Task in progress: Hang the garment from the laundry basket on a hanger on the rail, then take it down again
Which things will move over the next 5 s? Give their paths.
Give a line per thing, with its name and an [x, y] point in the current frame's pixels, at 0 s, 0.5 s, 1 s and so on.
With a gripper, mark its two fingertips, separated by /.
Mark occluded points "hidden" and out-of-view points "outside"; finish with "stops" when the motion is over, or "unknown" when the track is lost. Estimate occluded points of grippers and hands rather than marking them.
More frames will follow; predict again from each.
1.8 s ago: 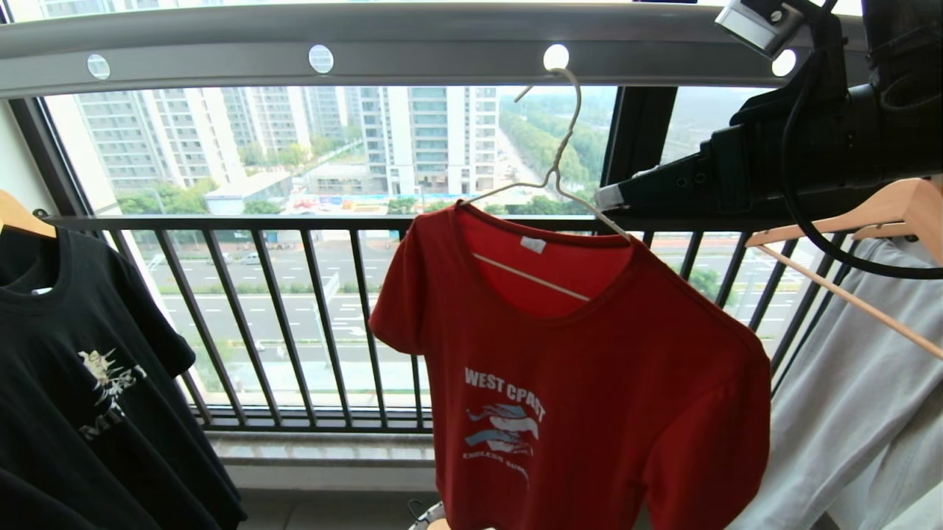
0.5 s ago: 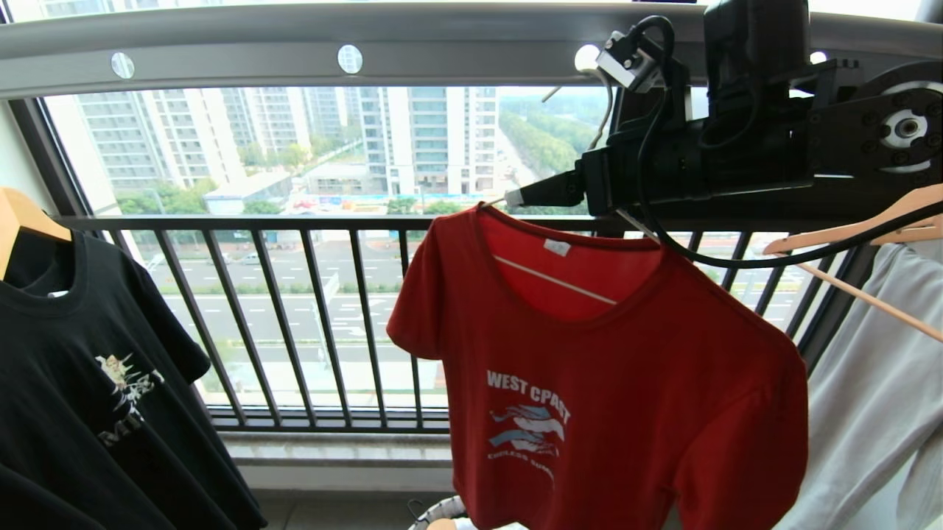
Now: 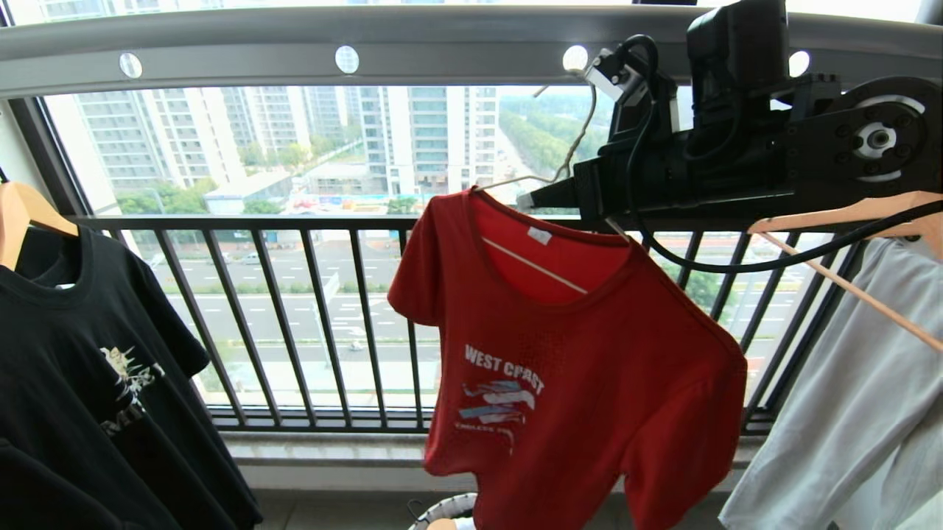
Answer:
red printed T-shirt: [567, 368] [574, 368] [585, 370] [603, 365] [616, 359] [631, 388] [606, 421] [578, 434] [558, 434] [544, 439] [536, 445]
white wire hanger: [578, 221] [579, 214] [592, 216] [610, 201] [631, 187] [650, 221] [623, 273] [592, 303] [573, 313] [557, 324] [546, 333]
robot's left gripper: outside outside outside outside outside outside outside outside outside outside [229, 396]/[232, 398]
robot's right gripper: [523, 202]/[541, 196] [534, 186]/[537, 186] [544, 190]/[546, 189] [560, 167]/[562, 166] [575, 159]/[577, 158] [590, 186]/[592, 184] [572, 271]/[574, 268] [550, 278]/[552, 275] [531, 280]/[533, 278] [512, 294]/[514, 292] [491, 306]/[493, 304]

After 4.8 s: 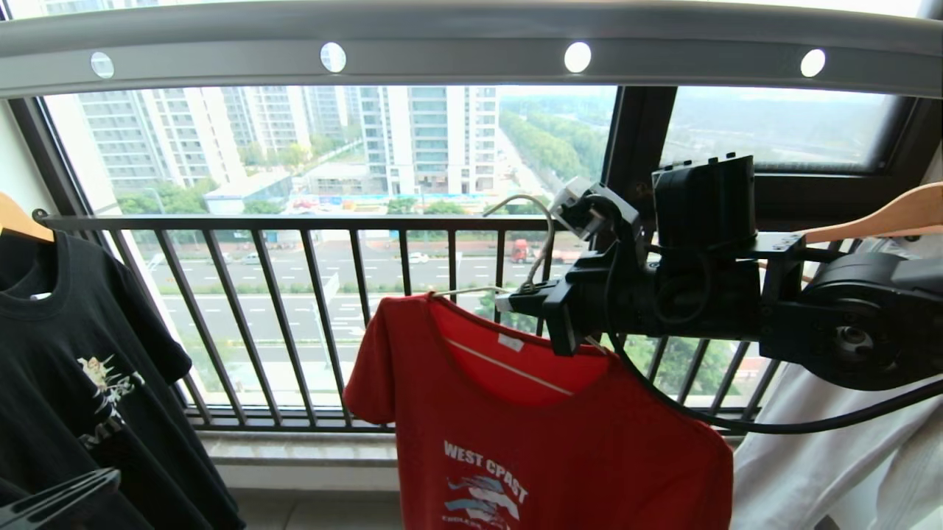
red printed T-shirt: [539, 445] [532, 445] [524, 445] [518, 445] [517, 446] [516, 447] [516, 446] [516, 441] [516, 436] stops
white wire hanger: [550, 333] [541, 332] [533, 332] [527, 331] [526, 330] [525, 329] [525, 326] [526, 320] [527, 314] stops
robot's left gripper: [122, 468]/[126, 469] [354, 348]/[356, 348] [363, 334]/[405, 336] [337, 315]/[403, 318] [333, 304]/[406, 309] [324, 303]/[400, 313] [320, 302]/[398, 313] [317, 299]/[380, 307] [335, 288]/[338, 288] [329, 278]/[331, 278] [339, 281]/[341, 280]
robot's right gripper: [500, 302]/[502, 300] [486, 299]/[488, 297] [480, 300]/[483, 298] [474, 302]/[476, 300] [470, 307]/[472, 305] [469, 304]/[472, 302] [474, 296]/[477, 294] [482, 288]/[484, 286] [485, 283]/[488, 281] [486, 288]/[489, 286] [485, 291]/[488, 290]

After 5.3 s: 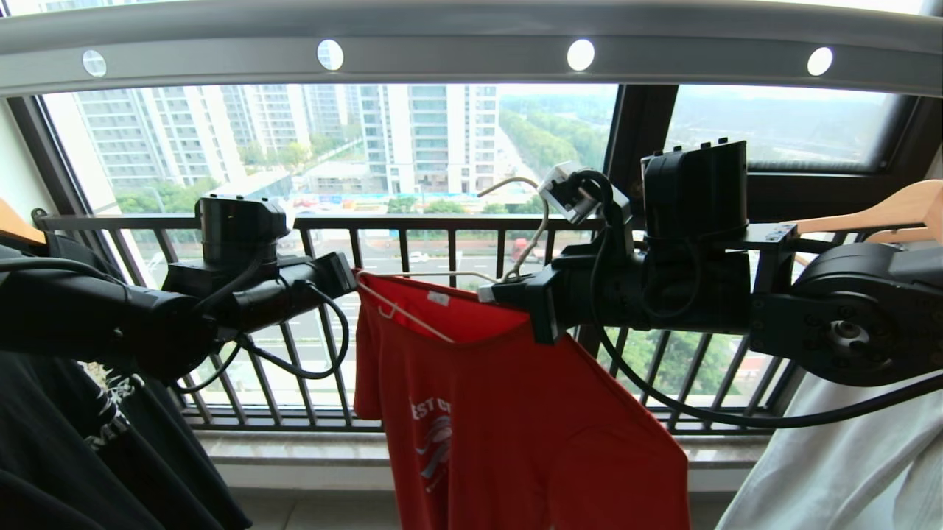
red printed T-shirt: [519, 427] [502, 421] [485, 416] [473, 406] [474, 395] [481, 435] [482, 466] [451, 466] [424, 467] [424, 478] [424, 490]
white wire hanger: [522, 314] [497, 297] [473, 280] [458, 260] [463, 238] [453, 263] [442, 278] [442, 266] [461, 264] [484, 261] [493, 257]
robot's left gripper: [348, 274]/[350, 273] [360, 294]/[362, 294] [368, 292]/[370, 292] [366, 303]/[369, 302] [374, 339]/[376, 339] [383, 361]/[385, 361] [388, 336]/[390, 336] [410, 346]/[412, 347] [409, 347]/[412, 348] [403, 366]/[405, 366] [403, 396]/[405, 396]
robot's right gripper: [485, 293]/[487, 291] [478, 274]/[480, 273] [466, 251]/[469, 250] [462, 221]/[465, 220] [468, 189]/[471, 189] [469, 190]/[472, 190] [440, 253]/[443, 252] [439, 220]/[442, 219] [454, 216]/[457, 216] [477, 215]/[480, 215] [486, 211]/[489, 210]

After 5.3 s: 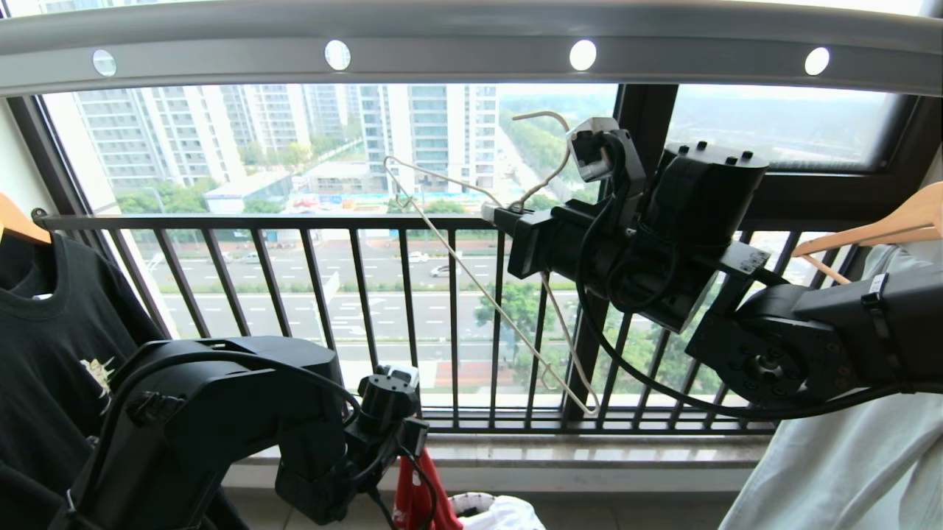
red printed T-shirt: [424, 498] [424, 498] [444, 514] stops
white wire hanger: [495, 258] [495, 258] [495, 258] [493, 272] [508, 288] [552, 263] [589, 222] [599, 206] stops
robot's left gripper: [409, 411]/[411, 412] [399, 413]/[417, 420] [385, 409]/[425, 424] [382, 369]/[409, 377] [339, 304]/[342, 305] [211, 254]/[215, 255] [131, 212]/[136, 213] [105, 201]/[109, 202] [95, 198]/[100, 199] [92, 196]/[96, 197] [85, 193]/[89, 194]
robot's right gripper: [486, 214]/[490, 213] [487, 213]/[490, 212] [486, 214]/[489, 213] [483, 221]/[486, 220] [474, 254]/[477, 253] [527, 217]/[530, 215] [557, 164]/[561, 162] [578, 156]/[582, 154] [575, 164]/[579, 163] [564, 160]/[568, 158] [559, 166]/[563, 165]

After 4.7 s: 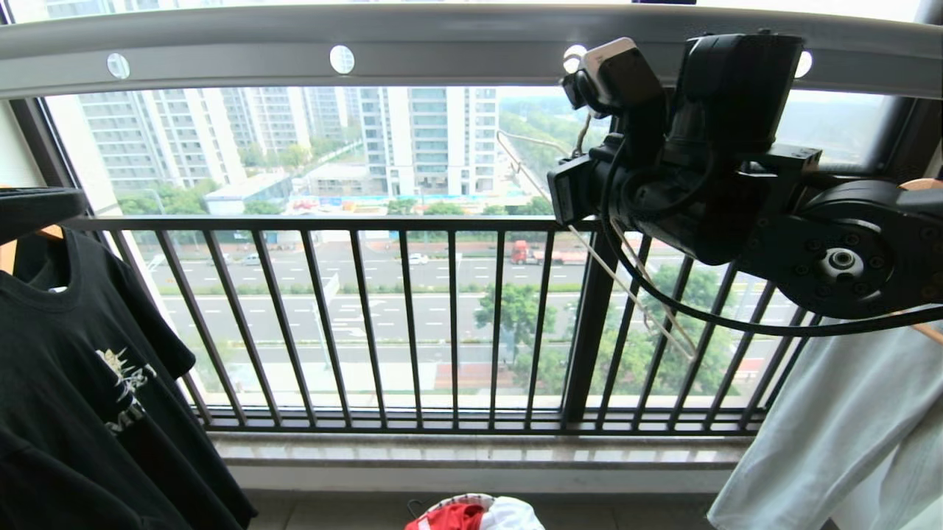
white wire hanger: [594, 206] [599, 210] [582, 213] [564, 216] [582, 215] [594, 235] [579, 256] [556, 271] [545, 255] [545, 237] [540, 221]
robot's left gripper: [89, 194]/[94, 195] [77, 190]/[81, 191] [62, 186]/[66, 187] [60, 185]/[64, 186] [74, 192]/[78, 193] [115, 211]/[119, 212] [127, 223]/[131, 224] outside outside outside outside
robot's right gripper: [561, 165]/[564, 163] [556, 174]/[559, 173] [552, 170]/[556, 169] [532, 187]/[565, 169] [537, 203]/[596, 168] [584, 223]/[658, 173] [725, 217]/[772, 178] outside outside outside outside

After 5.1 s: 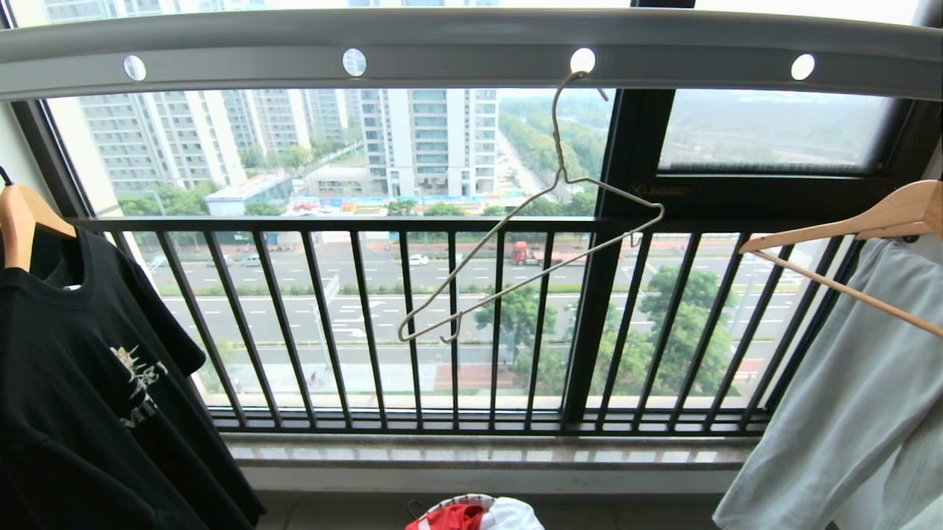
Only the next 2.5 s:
white wire hanger: [538, 219] [531, 229] [531, 238] [541, 244] [550, 250] [556, 253]

